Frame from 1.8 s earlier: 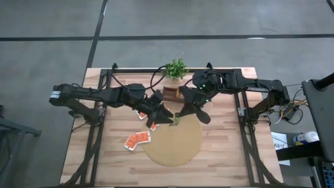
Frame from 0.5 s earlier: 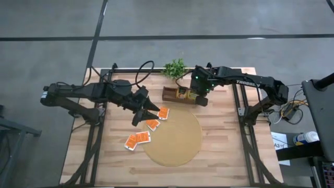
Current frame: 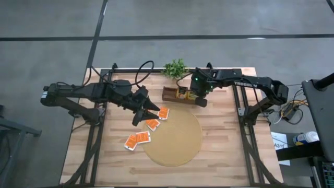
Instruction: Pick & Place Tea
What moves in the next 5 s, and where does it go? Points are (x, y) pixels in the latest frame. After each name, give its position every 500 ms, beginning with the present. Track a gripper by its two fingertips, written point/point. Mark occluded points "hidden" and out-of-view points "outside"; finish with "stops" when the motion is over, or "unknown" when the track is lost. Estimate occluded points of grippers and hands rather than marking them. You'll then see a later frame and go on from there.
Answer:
robot's left gripper: (159, 109)/(158, 116) (159, 109)/(158, 116) (159, 109)/(158, 116) (159, 109)/(158, 115) (159, 109)/(158, 116) (158, 109)/(158, 116) (157, 107)/(157, 113) (147, 109)/(147, 114) (139, 115)/(139, 121) (135, 120)/(134, 125) (136, 112)/(136, 118)
robot's right gripper: (196, 94)/(196, 94) (197, 96)/(197, 96) (196, 97)/(196, 97) (192, 95)/(192, 95) (194, 98)/(194, 95) (190, 92)/(191, 88) (189, 94)/(189, 90) (187, 102)/(187, 98) (186, 100)/(187, 95) (186, 99)/(187, 95) (177, 104)/(178, 100)

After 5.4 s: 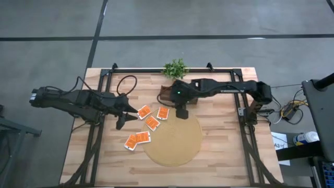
orange tea packet: (152, 123) (152, 123) (152, 123) (152, 123) (152, 123) (152, 123) (154, 123) (156, 123) (158, 122) (161, 113) (165, 104)
robot's left gripper: (137, 111)/(137, 117) (143, 111)/(143, 118) (146, 116)/(146, 122) (149, 119)/(147, 125) (149, 120)/(147, 126) (149, 121)/(147, 126) (150, 119)/(148, 124) (152, 121)/(150, 124) (153, 121)/(153, 121) (161, 110)/(161, 110) (160, 104)/(160, 105)
robot's right gripper: (173, 107)/(173, 103) (177, 108)/(178, 104) (181, 109)/(181, 105) (183, 110)/(183, 106) (182, 110)/(183, 105) (182, 110)/(183, 105) (182, 110)/(183, 106) (182, 110)/(183, 106) (182, 110)/(183, 106) (183, 100)/(184, 95) (187, 84)/(188, 78)

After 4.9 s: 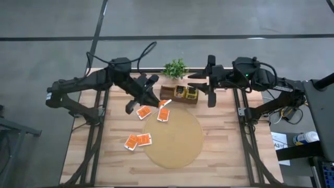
orange tea packet: (164, 103) (168, 105) (171, 104) (172, 103) (173, 103) (173, 103) (171, 103) (170, 101) (168, 92) (167, 86) (167, 87)
robot's left gripper: (160, 104)/(160, 105) (164, 107)/(164, 107) (166, 106)/(166, 106) (167, 104)/(167, 105) (168, 104)/(167, 105) (168, 104)/(167, 104) (170, 101)/(165, 106) (158, 98)/(152, 102) (151, 87)/(145, 94) (148, 86)/(143, 93) (148, 87)/(142, 94)
robot's right gripper: (188, 84)/(188, 78) (183, 93)/(182, 87) (181, 99)/(179, 94) (179, 103)/(177, 98) (176, 103)/(175, 99) (176, 101)/(176, 101) (175, 101)/(175, 101) (176, 97)/(176, 97) (169, 85)/(169, 85) stops

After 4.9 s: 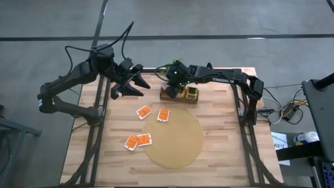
robot's left gripper: (148, 87)/(142, 94) (147, 87)/(141, 94) (147, 87)/(141, 94) (147, 87)/(141, 94) (147, 87)/(141, 93) (147, 87)/(141, 93) (147, 87)/(141, 93) (146, 87)/(140, 93) (141, 87)/(136, 94) (138, 88)/(133, 95) (137, 88)/(133, 95)
robot's right gripper: (168, 84)/(168, 84) (166, 83)/(166, 83) (168, 85)/(168, 85) (169, 85)/(169, 85) (169, 85)/(169, 85) (169, 86)/(169, 85) (168, 86)/(170, 83) (163, 82)/(164, 79) (168, 103)/(168, 100) (171, 117)/(171, 113) (169, 123)/(169, 119)

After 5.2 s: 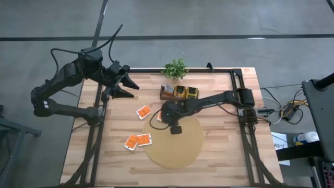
orange tea packet: (163, 115) hidden hidden hidden hidden hidden (169, 86) (169, 86) stops
robot's right gripper: (167, 123)/(166, 119) (167, 123)/(166, 120) (167, 120)/(166, 117) (167, 118)/(167, 118) (165, 114)/(165, 114) (166, 96)/(166, 96) (170, 89)/(170, 89) (171, 90)/(171, 90) (171, 91)/(171, 91) stops

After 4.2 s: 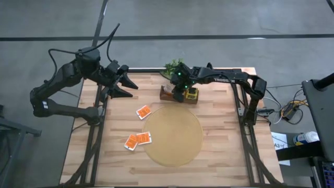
robot's left gripper: (136, 87)/(132, 95) (136, 87)/(132, 94) (136, 87)/(132, 94) (137, 86)/(132, 93) (137, 86)/(132, 93) (137, 86)/(132, 93) (137, 86)/(132, 93) (133, 84)/(130, 92) (132, 91)/(130, 98) (134, 97)/(133, 102) (133, 99)/(132, 107)
robot's right gripper: (172, 92)/(172, 92) (171, 93)/(171, 93) (170, 95)/(170, 95) (171, 93)/(171, 93) (172, 91)/(172, 90) (172, 86)/(174, 82) (167, 92)/(167, 89) (169, 107)/(170, 103) (168, 115)/(168, 111) (164, 116)/(164, 112) (170, 117)/(171, 114)

